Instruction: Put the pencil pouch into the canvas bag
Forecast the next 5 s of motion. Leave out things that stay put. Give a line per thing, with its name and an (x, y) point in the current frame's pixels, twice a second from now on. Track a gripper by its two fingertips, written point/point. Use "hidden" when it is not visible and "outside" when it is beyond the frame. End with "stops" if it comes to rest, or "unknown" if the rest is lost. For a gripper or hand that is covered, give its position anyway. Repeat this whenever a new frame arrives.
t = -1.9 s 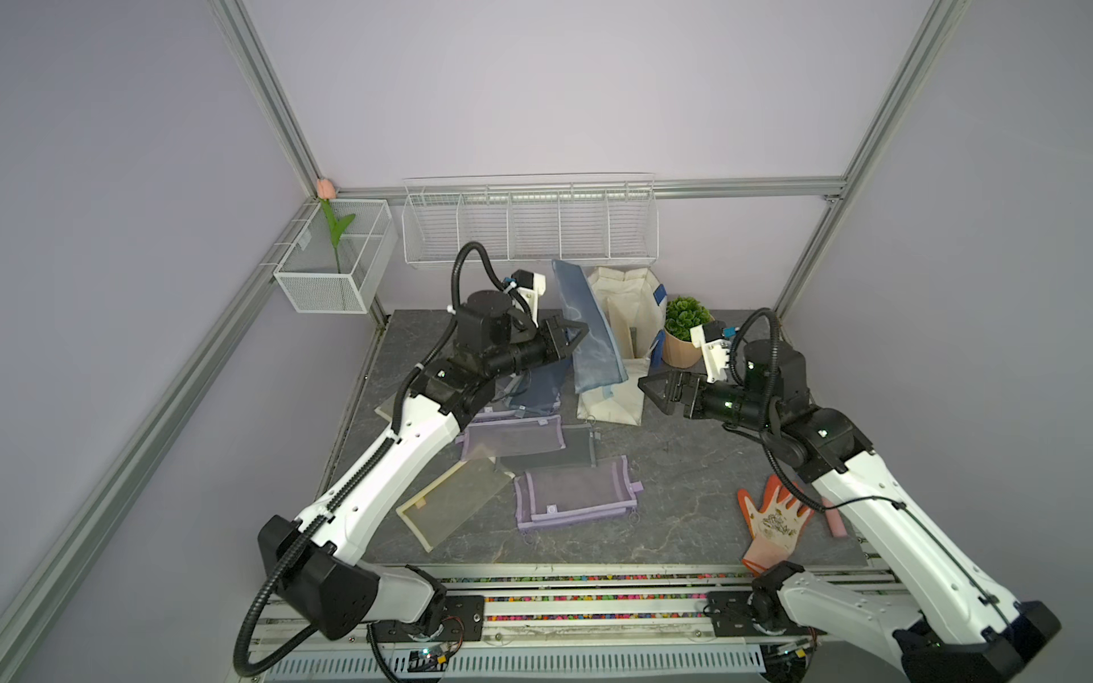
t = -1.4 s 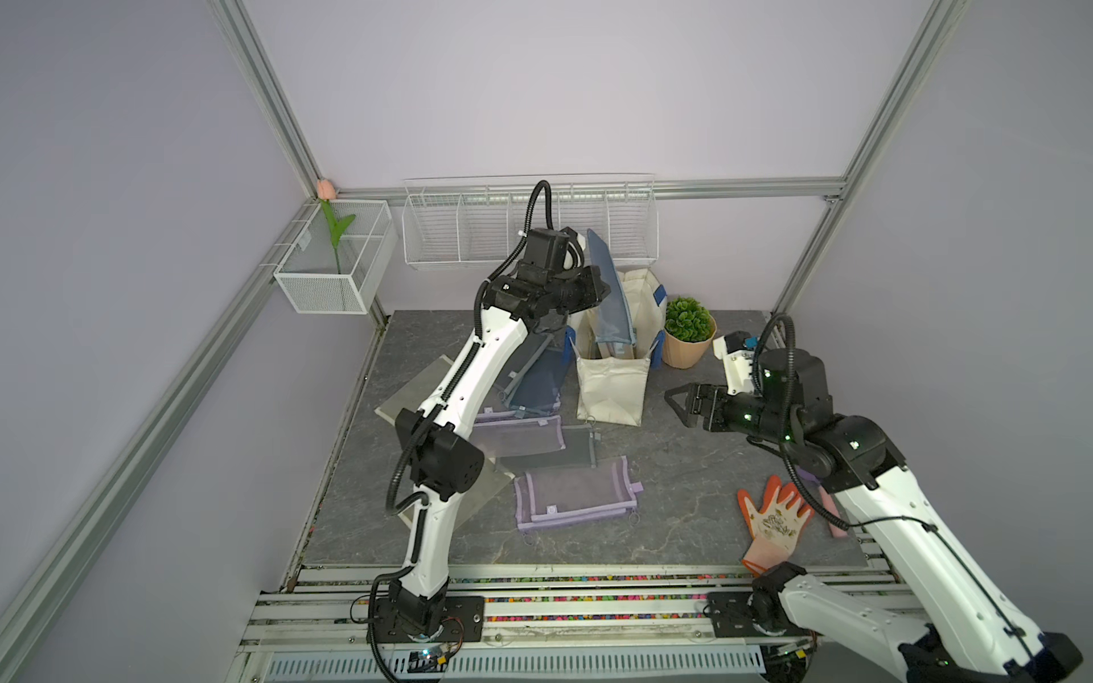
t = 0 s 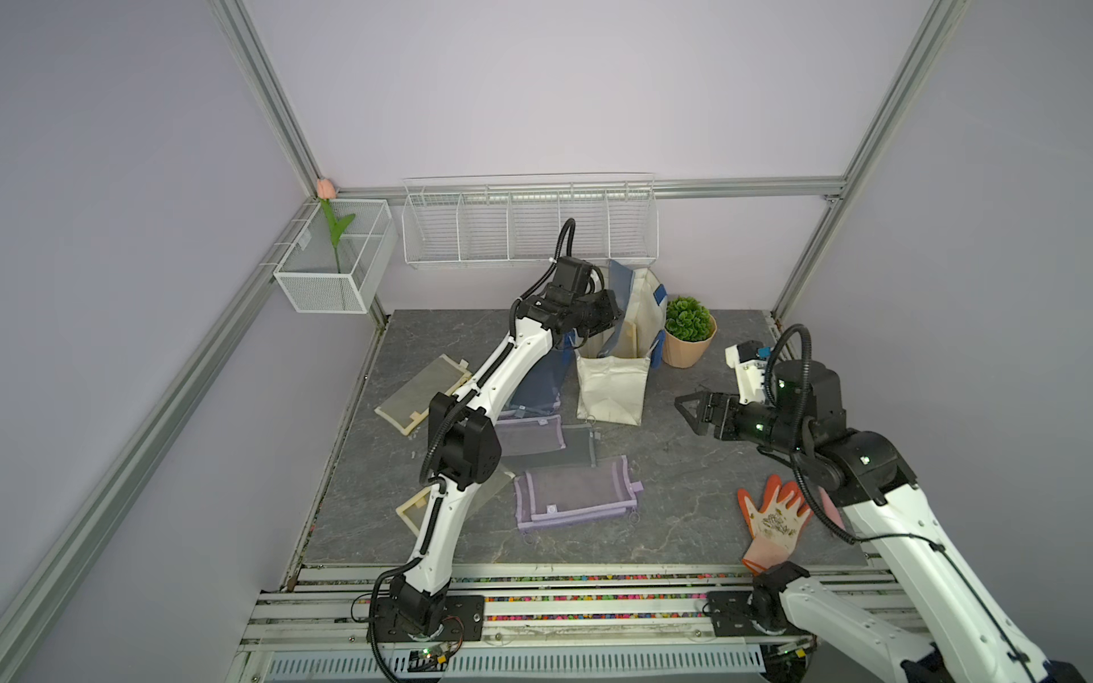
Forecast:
blue mesh pouch: (618, 307) (621, 306) (625, 307) (620, 319) (618, 336) stops
purple mesh pouch: (514, 437) (514, 437) (514, 437) (514, 437) (514, 437) (514, 437) (514, 437) (514, 437) (512, 435) (516, 416) (537, 382)
robot's left gripper: (624, 316)/(626, 315) (629, 311)/(630, 311) (630, 311)/(631, 310) (620, 323)/(627, 319) (583, 325)/(606, 318) (532, 462)/(563, 449) (500, 454)/(512, 428) (488, 467)/(496, 440) (487, 451)/(488, 446) (479, 414)/(480, 412) (517, 377)/(518, 376)
robot's right gripper: (677, 399)/(711, 401) (679, 398)/(713, 402) (680, 402)/(714, 406) (684, 401)/(718, 406) (682, 407)/(716, 412) (626, 454)/(660, 455) (583, 462)/(615, 456) (582, 460)/(614, 453) (581, 457)/(613, 450) (586, 447)/(618, 440) (601, 367)/(629, 364)

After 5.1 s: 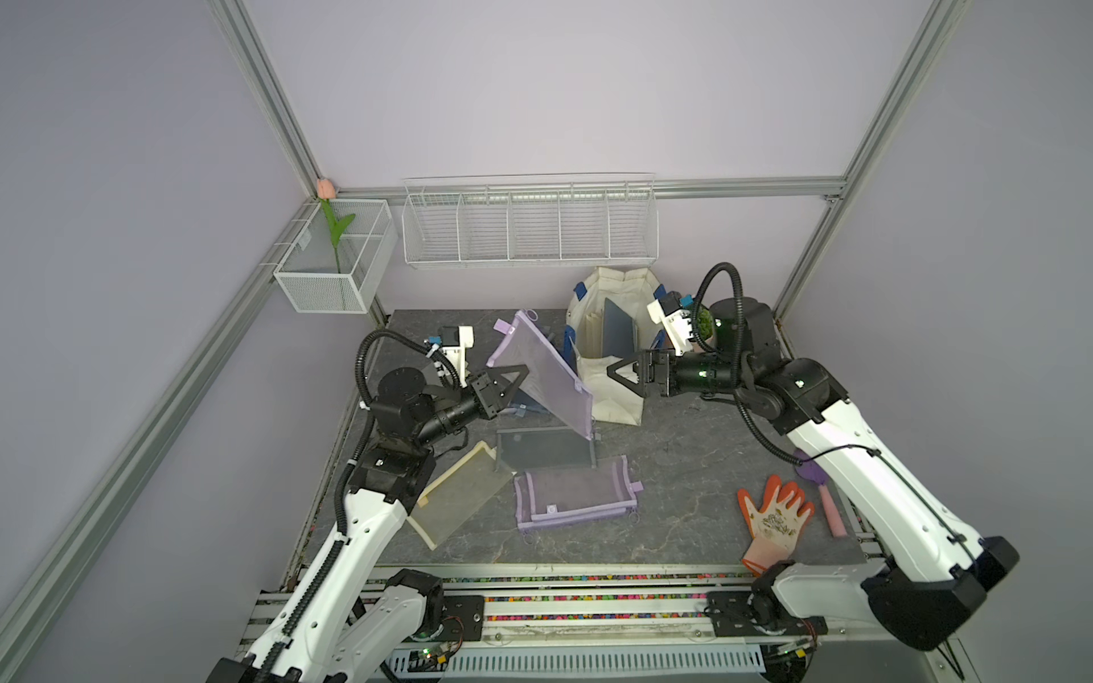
purple mesh pouch: (541, 376) (596, 382) (596, 389) (599, 376) (602, 362) (605, 348) (614, 336) (625, 323) (623, 327) (622, 334) (622, 337)
robot's left gripper: (524, 369)/(525, 369) (571, 365)/(572, 366) (576, 351)/(576, 351) (560, 350)/(582, 349) (575, 368)/(596, 362) (598, 361)/(599, 361) (602, 303)/(603, 303) (629, 308)/(631, 307) (622, 314)/(623, 313) (611, 323)/(621, 320) (582, 310)/(608, 307)
robot's right gripper: (606, 368)/(633, 364) (604, 376)/(619, 364) (608, 379)/(609, 378) (619, 367)/(619, 367) (623, 348)/(623, 348) (625, 346)/(627, 346) (651, 368)/(683, 369) (687, 379)/(723, 381) (704, 397)/(742, 399) (713, 403)/(752, 406) (698, 402)/(736, 405)

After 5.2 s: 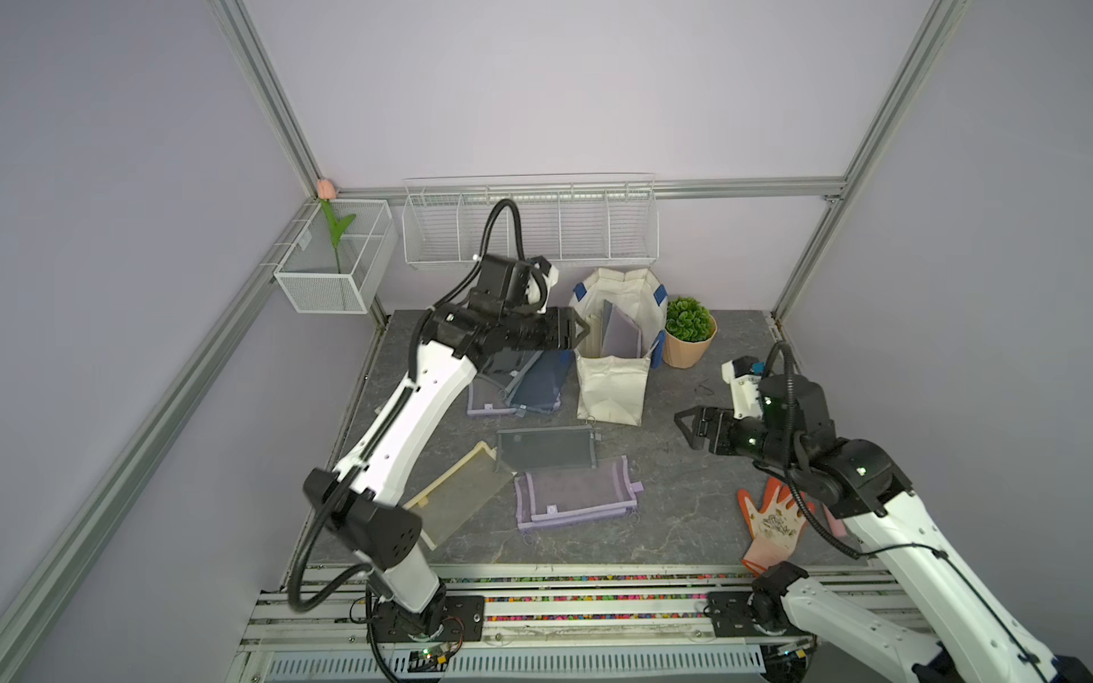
gray mesh pouch: (546, 449) (546, 449) (546, 449) (546, 447) (546, 445) (543, 442) (541, 410) (570, 396) (592, 401) (613, 396) (616, 368)
robot's left gripper: (560, 332)/(588, 330) (504, 448)/(529, 431) (505, 486)/(520, 462) (511, 471)/(521, 447) (513, 467)/(521, 448) (523, 446)/(524, 445) (525, 403)/(526, 402) (549, 394)/(549, 394) (568, 395)/(569, 395) (565, 367)/(572, 370) (586, 365)/(606, 364)
robot's right gripper: (676, 413)/(713, 417) (599, 452)/(633, 452) (558, 448)/(592, 446) (546, 458)/(579, 455) (543, 462)/(577, 458) (540, 466)/(574, 462) (556, 434)/(588, 427) (604, 402)/(628, 389) (601, 404)/(618, 388) (623, 389)/(624, 388) (640, 348)/(640, 348)

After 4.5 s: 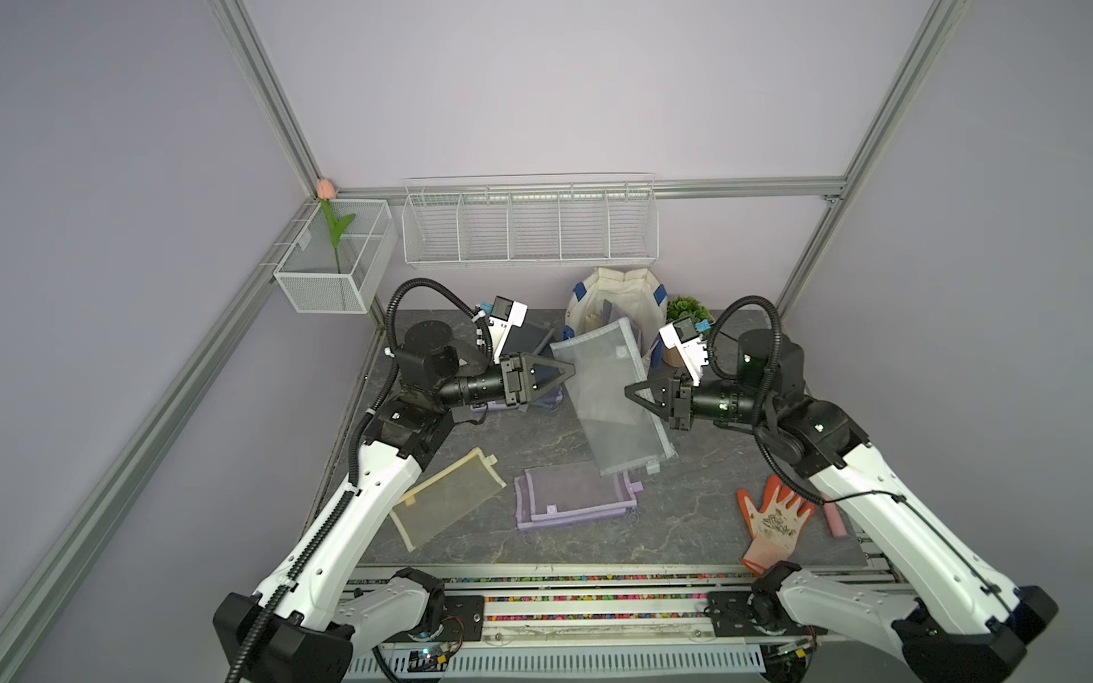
gray mesh pouch: (613, 396) (616, 368) (608, 330) (592, 283) (611, 280) (618, 303) (614, 317) (614, 330) stops
robot's left gripper: (565, 367)/(572, 370) (586, 365)/(606, 364) (614, 360)/(614, 359) (589, 293)/(590, 293) (611, 287)/(613, 286) (617, 315)/(619, 315) (621, 323)/(622, 323) (604, 331)/(628, 326) (554, 338)/(587, 337) (527, 505)/(555, 490) (525, 510)/(546, 494)
robot's right gripper: (623, 389)/(624, 388) (640, 348)/(640, 348) (636, 341)/(640, 342) (649, 359)/(681, 364) (672, 385)/(710, 390) (680, 388)/(719, 394) (679, 390)/(718, 396) (681, 391)/(721, 398) (656, 417)/(695, 419) (576, 447)/(611, 440) (572, 476)/(607, 469)

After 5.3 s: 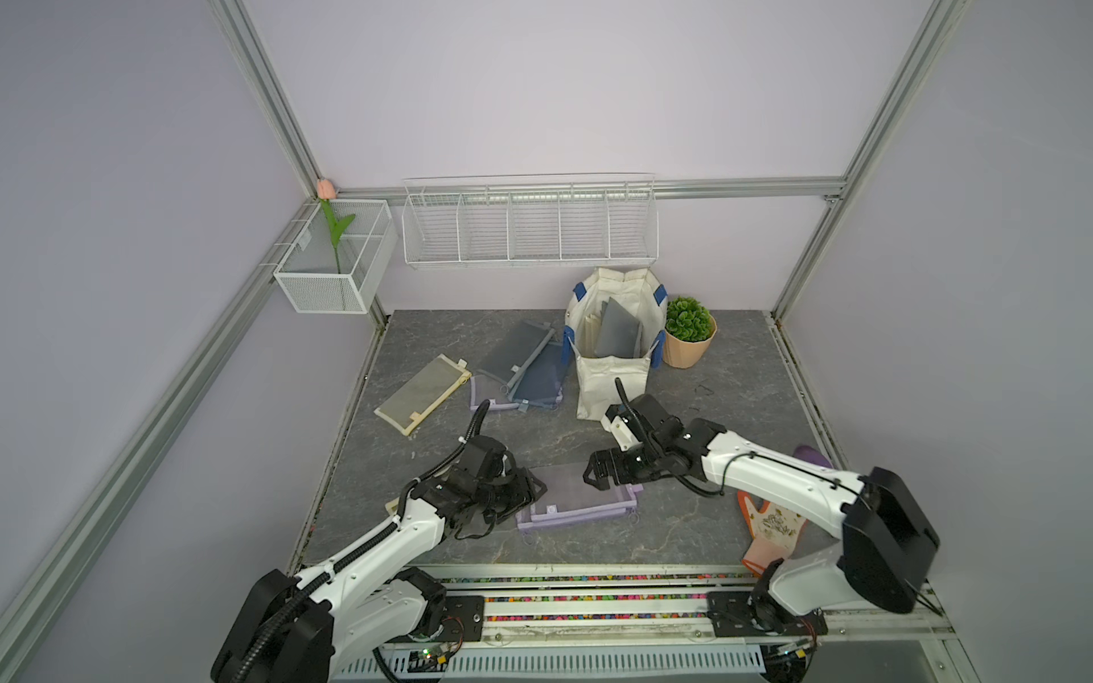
robot's left gripper: (523, 502)/(544, 488) (531, 456)/(555, 447) (534, 475)/(556, 468) (547, 484)/(566, 479) (559, 478)/(578, 474) (582, 479)/(600, 476) (589, 478)/(606, 475) (594, 481)/(610, 478) (593, 460)/(611, 458) (578, 479)/(599, 478) (588, 493)/(605, 489)
robot's right gripper: (581, 474)/(617, 469) (578, 503)/(612, 496) (575, 493)/(609, 488) (584, 466)/(619, 465) (623, 482)/(657, 494) (619, 459)/(648, 475) (621, 459)/(640, 469) (634, 467)/(636, 468) (640, 455)/(650, 457) (625, 463)/(644, 467) (616, 456)/(631, 459)

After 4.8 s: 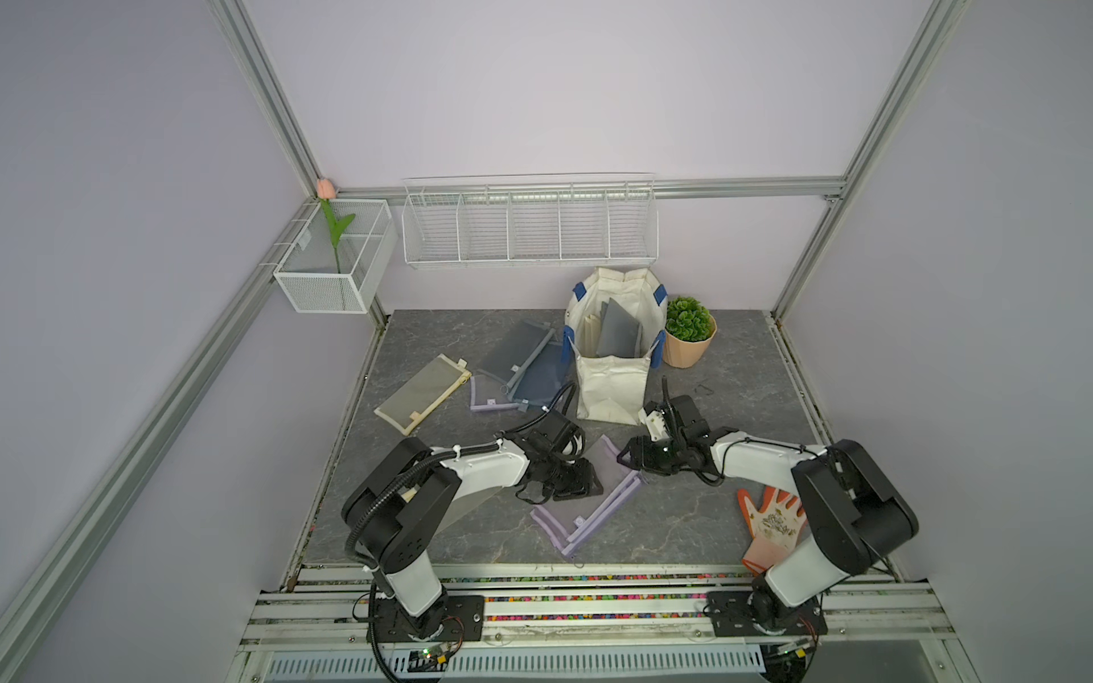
purple mesh pouch: (584, 490) (584, 490) (590, 485) (594, 475) (590, 462) (586, 444) (595, 352) (610, 289) (619, 313) (626, 323) (628, 327)
robot's left gripper: (582, 495)/(601, 492) (591, 491)/(607, 487) (581, 488)/(601, 485) (535, 418)/(567, 419) (561, 431)/(581, 436) (571, 432)/(572, 432) (581, 329)/(583, 328) (607, 274)/(609, 273) (625, 304)/(627, 303) (622, 307)/(628, 305) (603, 311)/(622, 307)
robot's right gripper: (616, 456)/(634, 460) (622, 461)/(629, 463) (630, 447)/(631, 447) (643, 429)/(644, 429) (641, 408)/(642, 408) (635, 394)/(647, 388) (684, 397)/(722, 395) (688, 412)/(725, 414) (696, 418)/(734, 421) (691, 420)/(729, 423) (690, 429)/(728, 434)

